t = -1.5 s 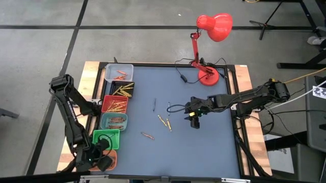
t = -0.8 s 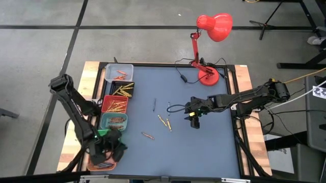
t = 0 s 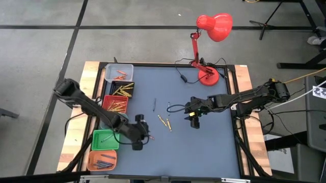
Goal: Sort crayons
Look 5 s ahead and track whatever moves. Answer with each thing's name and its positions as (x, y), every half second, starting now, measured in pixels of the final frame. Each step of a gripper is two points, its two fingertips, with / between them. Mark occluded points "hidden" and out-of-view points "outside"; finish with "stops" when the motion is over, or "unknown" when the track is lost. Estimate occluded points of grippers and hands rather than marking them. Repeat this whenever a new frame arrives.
brown crayon: (148, 136) hidden hidden hidden hidden hidden hidden hidden hidden (116, 124) (116, 124)
robot's left gripper: (150, 133)/(150, 136) (148, 136)/(148, 139) (148, 136)/(148, 137) (148, 134)/(148, 135) (130, 125)/(130, 125) (114, 125)/(115, 126) (114, 126)/(114, 127) (120, 123)/(122, 127) (138, 120)/(139, 123) (152, 104)/(155, 107) (155, 100)/(158, 103)

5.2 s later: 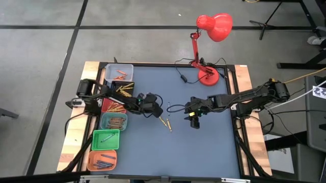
robot's left gripper: (154, 101)/(157, 103) (155, 104)/(156, 105) (156, 110)/(156, 110) (154, 133)/(154, 134) (135, 158)/(135, 159) (108, 172)/(108, 172) (101, 166)/(102, 167) (106, 161)/(108, 163) (123, 149)/(125, 151) (152, 123)/(152, 127) (161, 117)/(161, 120)

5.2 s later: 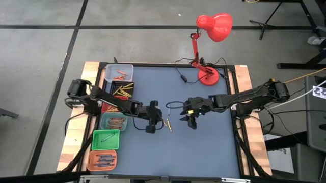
yellow crayon: (162, 120) (162, 120) (162, 119) (154, 108) hidden hidden hidden hidden hidden (123, 92) (123, 92)
yellow-orange crayon: (169, 125) (171, 124) (175, 123) (178, 123) (178, 123) (178, 123) (178, 123) hidden hidden (169, 130) (168, 130)
robot's left gripper: (162, 117)/(162, 121) (162, 118)/(161, 121) (161, 119)/(161, 120) (156, 110)/(156, 110) (140, 93)/(140, 93) (122, 85)/(122, 86) (120, 84)/(122, 86) (126, 88)/(127, 90) (143, 96)/(144, 98) (151, 113)/(151, 115) (156, 129)/(156, 131)
robot's right gripper: (181, 120)/(181, 115) (178, 122)/(179, 117) (179, 122)/(181, 117) (176, 124)/(179, 120) (175, 123)/(178, 119) (175, 123)/(178, 119) (176, 124)/(179, 120) (176, 123)/(179, 120) (177, 122)/(177, 121) (171, 128)/(171, 127) (166, 131)/(166, 131)

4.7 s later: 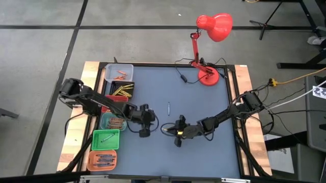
yellow-orange crayon: (169, 130) (168, 130) (166, 131) (165, 131) (165, 131) (163, 131) (158, 130) (130, 123) (116, 110) (116, 104) (116, 104)
robot's left gripper: (153, 122)/(153, 124) (158, 130)/(158, 132) (162, 130)/(161, 132) (162, 130)/(162, 132) (162, 130)/(162, 132) (162, 131)/(162, 131) (156, 129)/(156, 130) (129, 123)/(129, 123) (111, 118)/(111, 118) (115, 103)/(115, 103) (114, 102)/(115, 103)

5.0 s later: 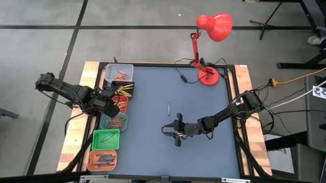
light blue crayon: (169, 109) (169, 109) (169, 109) (169, 109) (169, 109) (169, 109) (169, 109) (168, 110) (167, 111) (162, 118) (148, 129)
robot's left gripper: (114, 102)/(115, 103) (115, 101)/(116, 103) (119, 99)/(121, 100) (125, 102)/(126, 103) (127, 104)/(128, 106) (129, 106)/(130, 108) stops
robot's right gripper: (164, 132)/(165, 126) (164, 128)/(166, 122) (164, 111)/(168, 107) (166, 109)/(169, 106) (168, 110)/(171, 107) (169, 111)/(173, 108) (171, 110)/(172, 109) (170, 112)/(171, 111) (170, 115)/(170, 114) (166, 117)/(166, 116) (150, 128)/(150, 127)

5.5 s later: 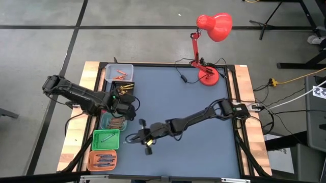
light blue crayon: (129, 142) (120, 141) (117, 135) (117, 136) (117, 136) hidden hidden hidden hidden hidden hidden
robot's left gripper: (130, 101)/(131, 103) (130, 96)/(131, 98) (130, 96)/(131, 98) (120, 108)/(121, 110) (112, 125)/(113, 126) (114, 137)/(115, 139) (114, 139)/(115, 141) (114, 139)/(114, 140) (103, 140)/(103, 140) (103, 139)/(104, 141) (134, 124)/(134, 125)
robot's right gripper: (131, 141)/(131, 140) (119, 141)/(119, 140) (117, 136)/(116, 135) (119, 137)/(119, 136) (119, 137)/(119, 136) (119, 137)/(119, 136) (119, 137)/(119, 136) (119, 138)/(119, 135) (127, 136)/(126, 132) (145, 128)/(145, 128) (167, 117)/(167, 117)

